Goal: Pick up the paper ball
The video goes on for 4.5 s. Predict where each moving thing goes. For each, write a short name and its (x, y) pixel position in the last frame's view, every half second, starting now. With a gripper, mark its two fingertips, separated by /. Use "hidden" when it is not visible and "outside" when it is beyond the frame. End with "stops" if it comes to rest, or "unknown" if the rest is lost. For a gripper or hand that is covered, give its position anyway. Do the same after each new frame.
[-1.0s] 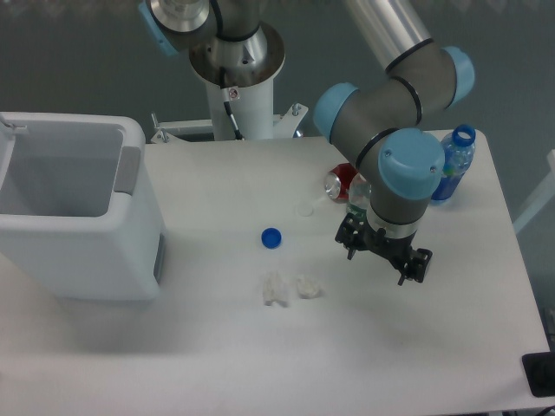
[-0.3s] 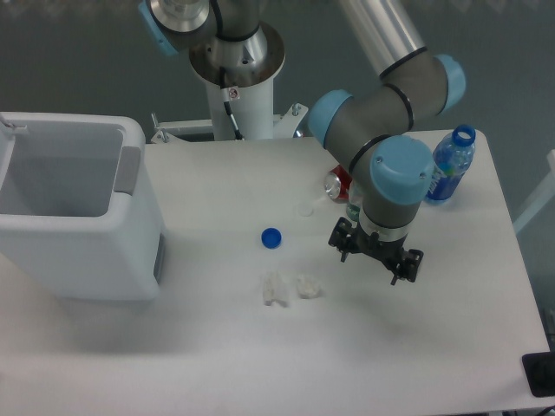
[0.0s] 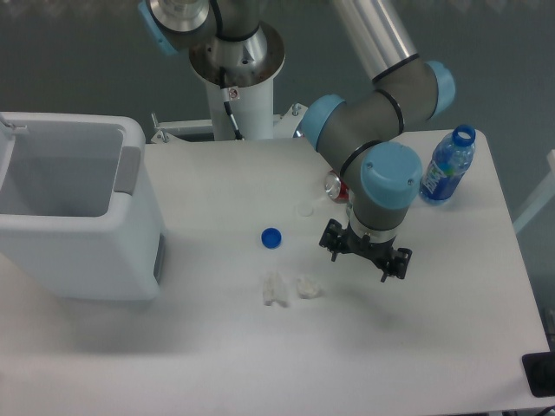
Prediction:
white paper ball: (309, 287) (309, 287) (309, 287) (309, 287) (310, 289) (323, 296) (348, 282) (361, 257) (369, 230) (394, 217)
gripper: (381, 275)/(336, 256) (358, 287)/(316, 269) (339, 285)/(303, 267) (332, 287)/(301, 272) (315, 285)/(311, 283) (326, 289)/(326, 289) (359, 274)/(359, 274) (370, 247)/(370, 247) (366, 223)/(366, 223) (398, 205)/(398, 205)

